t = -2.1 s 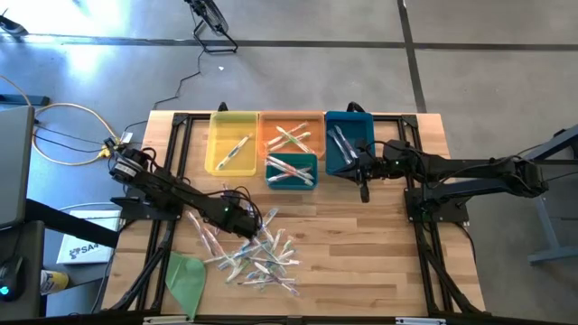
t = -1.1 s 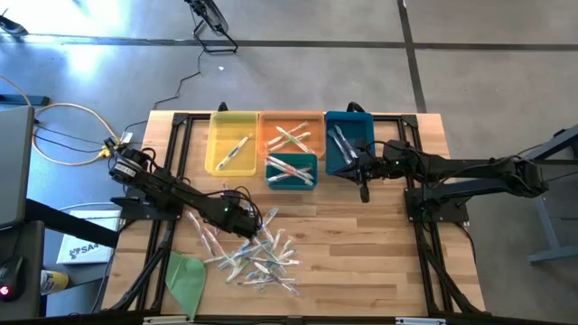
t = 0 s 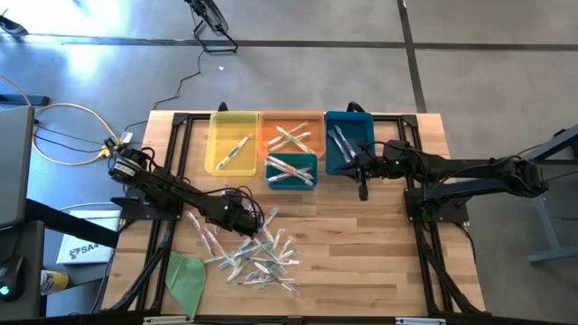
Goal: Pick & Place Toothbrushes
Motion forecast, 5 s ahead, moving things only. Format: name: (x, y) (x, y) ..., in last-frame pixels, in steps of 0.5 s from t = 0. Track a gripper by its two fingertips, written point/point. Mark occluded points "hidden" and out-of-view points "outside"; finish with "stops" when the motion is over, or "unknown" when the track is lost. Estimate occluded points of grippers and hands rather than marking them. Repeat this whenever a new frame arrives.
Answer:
wrapped purple toothbrush: (240, 211) (240, 210) (243, 199) (256, 167) (272, 138) (278, 133) (279, 135) (281, 136) (284, 136) (288, 136) (290, 137)
robot's left gripper: (235, 219)/(243, 220) (240, 220)/(240, 220) (241, 212)/(241, 212) (253, 173)/(253, 173) (271, 134)/(271, 135) (280, 135)/(280, 135) (280, 137)/(281, 138) (281, 138)/(281, 139) (287, 140)/(288, 140) stops
robot's right gripper: (333, 171)/(333, 170) (334, 168)/(334, 168) (337, 165)/(337, 165) (342, 158)/(342, 158) (331, 150)/(331, 150) (300, 141)/(301, 136) (287, 144)/(288, 130) (288, 136)/(289, 125) (288, 137)/(289, 125) (288, 134)/(288, 131) (288, 134)/(288, 133)

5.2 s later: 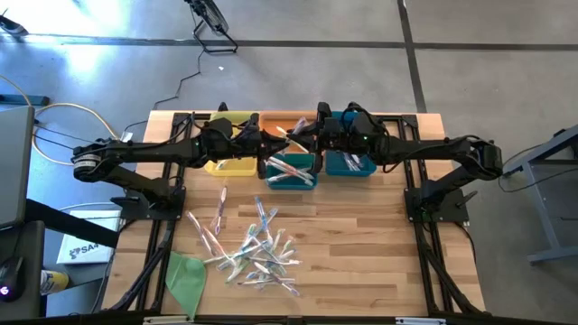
wrapped purple toothbrush: (291, 137) (305, 135) (320, 132) (334, 129) (333, 137) (331, 146) stops
robot's left gripper: (289, 141)/(290, 144) (288, 136)/(291, 149) (282, 132)/(285, 147) (273, 129)/(276, 145) (273, 130)/(275, 145) (273, 130)/(275, 146) (273, 130)/(275, 146) (272, 131)/(275, 146) (272, 177)/(273, 184) (264, 192)/(264, 192) (245, 207)/(245, 207)
robot's right gripper: (288, 134)/(288, 133) (288, 135)/(288, 133) (312, 115)/(313, 114) (329, 124)/(330, 124) (345, 133)/(345, 133) (345, 133)/(353, 130) (343, 126)/(347, 123) (346, 122)/(348, 118) (342, 131)/(343, 127) stops

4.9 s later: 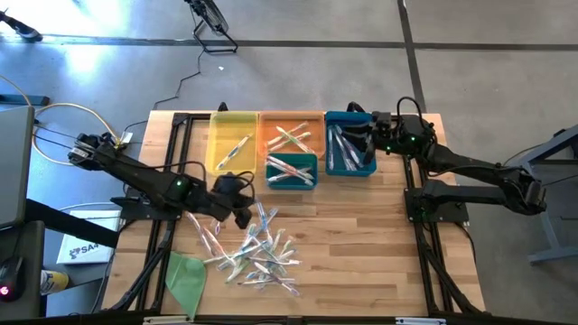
wrapped lilac toothbrush: (219, 209) (219, 209) (219, 209) (219, 209) (219, 209) (219, 210) (222, 211) (224, 213) (227, 212) (238, 207) (256, 193)
robot's left gripper: (255, 200)/(255, 200) (220, 216)/(220, 216) (214, 213)/(218, 215) (215, 213)/(222, 217) (219, 209)/(226, 212) (219, 205)/(224, 208) (222, 207)/(227, 210) (225, 211)/(226, 212) (228, 213)/(228, 213) (242, 207)/(243, 207) (256, 196)/(256, 196)

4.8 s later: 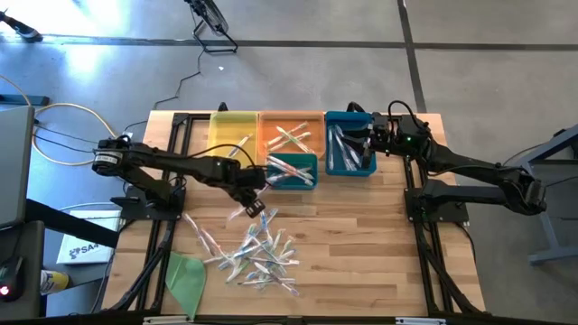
wrapped lilac toothbrush: (248, 201) (268, 180) (299, 146) (321, 131) (329, 137) (331, 139) (332, 139) (333, 140) (335, 139) (342, 131) (344, 126)
robot's left gripper: (253, 200)/(254, 200) (267, 186)/(267, 187) (307, 146)/(307, 147) (324, 131)/(325, 132) (331, 137)/(331, 137) (332, 143)/(332, 143) (332, 142)/(332, 143) (332, 143)/(332, 144) (331, 137)/(332, 147) (317, 121)/(319, 131) (303, 96)/(305, 106)
robot's right gripper: (340, 137)/(342, 132) (340, 137)/(342, 132) (340, 146)/(340, 140) (347, 141)/(346, 134) (343, 145)/(342, 130) (326, 147)/(324, 132) (325, 140)/(325, 136) (325, 140)/(325, 139) (325, 140)/(325, 138) (335, 128)/(336, 127) (337, 118)/(338, 117)

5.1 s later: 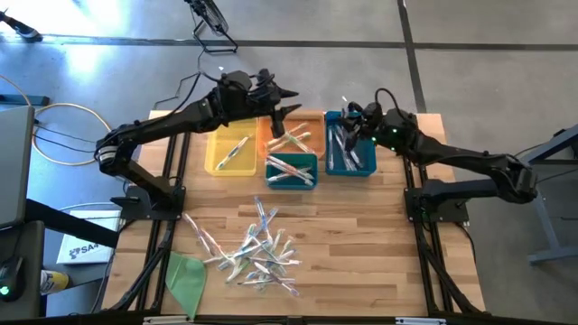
wrapped lilac toothbrush: (344, 125) (339, 136) (334, 145) stops
robot's left gripper: (299, 94)/(302, 104) (290, 94)/(293, 104) (277, 85)/(280, 96) (269, 79)/(273, 90) (267, 76)/(270, 86) (268, 78)/(271, 88) (272, 86)/(274, 97) (281, 113)/(282, 120) (284, 127)/(285, 133) (281, 138)/(282, 143) (285, 158)/(285, 164)
robot's right gripper: (336, 117)/(337, 116) (333, 119)/(333, 118) (328, 125)/(329, 125) (340, 131)/(341, 131) (337, 131)/(344, 130) (332, 118)/(336, 116) (329, 122)/(331, 119) (327, 126)/(328, 122) stops

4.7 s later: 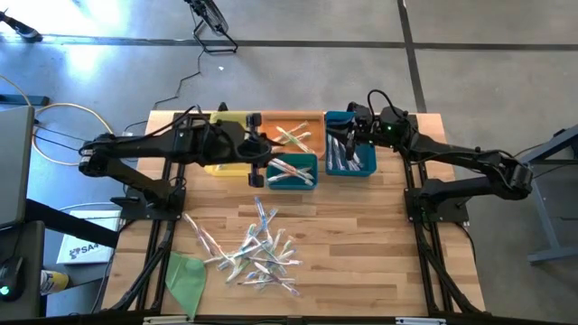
robot's left gripper: (285, 146)/(285, 152) (278, 172)/(279, 178) (248, 210)/(250, 214) (248, 219)/(250, 223) (251, 196)/(251, 201) (256, 185)/(253, 188) (260, 194)/(256, 196) (267, 206)/(262, 207) (269, 211)/(257, 214) stops

